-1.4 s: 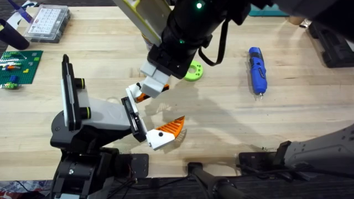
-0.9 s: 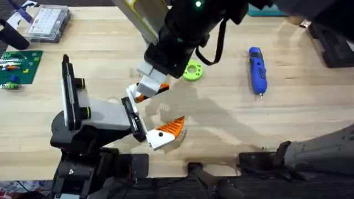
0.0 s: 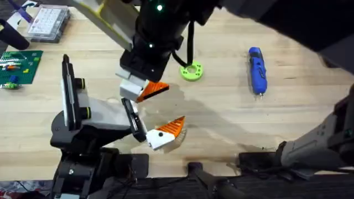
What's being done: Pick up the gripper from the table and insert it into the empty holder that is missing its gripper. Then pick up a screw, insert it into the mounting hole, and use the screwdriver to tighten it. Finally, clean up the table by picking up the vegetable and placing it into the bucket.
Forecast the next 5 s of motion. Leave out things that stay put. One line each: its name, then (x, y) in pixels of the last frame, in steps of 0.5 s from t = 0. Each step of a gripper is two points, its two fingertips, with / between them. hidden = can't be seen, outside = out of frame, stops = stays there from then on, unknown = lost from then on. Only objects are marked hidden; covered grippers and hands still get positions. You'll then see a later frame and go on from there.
robot's right gripper: (133, 88)/(148, 61) (136, 87)/(147, 70) (134, 90)/(143, 76) (135, 91)/(142, 79) (135, 89)/(141, 80) (136, 89)/(141, 81) (137, 89)/(141, 83) (139, 87)/(139, 87) (142, 88)/(142, 88) stops

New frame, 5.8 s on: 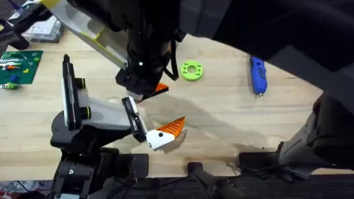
small black screw: hidden hidden hidden (141, 89) (141, 89) (141, 89) (148, 103) stops
robot's left gripper: (169, 90)/(184, 117) (169, 89)/(184, 117) (169, 90)/(184, 117) (169, 89)/(184, 117) (169, 89)/(184, 117) (169, 89)/(184, 117) (176, 102)/(176, 102) stops
robot's right gripper: (141, 91)/(141, 91) (138, 101)/(154, 71) (135, 87)/(154, 54) (163, 80)/(183, 51) (183, 95)/(200, 66) (183, 96)/(199, 67) (183, 96)/(199, 67) (210, 72)/(236, 54) (245, 57)/(278, 47) (261, 51)/(292, 50) (246, 61)/(269, 59)

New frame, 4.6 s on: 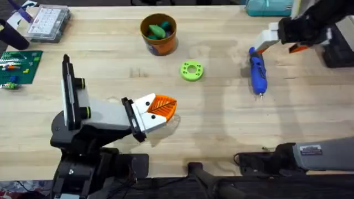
blue electric screwdriver: (258, 72) (258, 72) (258, 72) (258, 71) (257, 69) hidden hidden hidden (185, 1) (157, 6) (136, 15)
robot's right gripper: (259, 52)/(289, 51) (245, 62)/(268, 60) (243, 67)/(264, 65) (254, 67)/(254, 67) (255, 55)/(255, 55) outside outside outside outside outside outside

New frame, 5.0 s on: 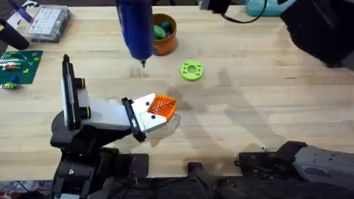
blue electric screwdriver: (136, 15) (129, 21) (131, 23) (131, 28) (130, 36) (127, 40) (125, 44) (124, 47) (125, 50) (125, 52) (125, 54)
robot's right gripper: outside outside outside outside (110, 28)/(110, 28) (110, 43)/(110, 43) (108, 47)/(108, 47) (113, 53)/(113, 53) (111, 54)/(111, 54) (112, 57)/(112, 57) (112, 60)/(112, 60)

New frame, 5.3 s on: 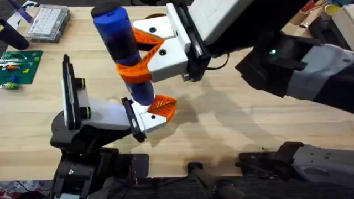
blue electric screwdriver: (126, 55) (125, 54) (125, 54) (125, 54) (124, 52) (124, 51) (123, 49) (138, 31) (186, 27) (244, 34) (256, 46)
robot's right gripper: (112, 61)/(112, 61) (112, 59)/(112, 59) (112, 58)/(112, 58) (112, 58)/(112, 58) (112, 59)/(112, 59) (112, 59)/(112, 59) (112, 58)/(112, 58) (104, 5)/(104, 5) outside (232, 31)/(232, 31) (243, 45)/(243, 45)

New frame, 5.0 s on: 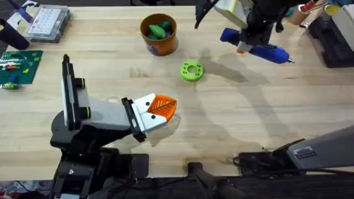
blue electric screwdriver: (256, 46) (258, 65) (256, 69) (253, 73) stops
small black screw: (148, 103) (148, 103) (146, 99) (144, 94) (137, 85) (92, 65) hidden hidden hidden hidden hidden
robot's left gripper: (176, 102)/(176, 102) (176, 102)/(176, 102) (176, 102)/(176, 102) (175, 100)/(177, 104) (166, 84)/(183, 111) (128, 56)/(159, 68) (101, 53)/(137, 60) (75, 74)/(112, 72) (63, 83)/(97, 74) (67, 82)/(100, 73) (67, 82)/(100, 73)
robot's right gripper: (243, 45)/(243, 45) (247, 63)/(247, 63) (244, 70)/(244, 70) (242, 81)/(246, 64) (243, 63)/(261, 40) (266, 33)/(307, 16) (270, 42)/(312, 29) (270, 48)/(311, 35) stops

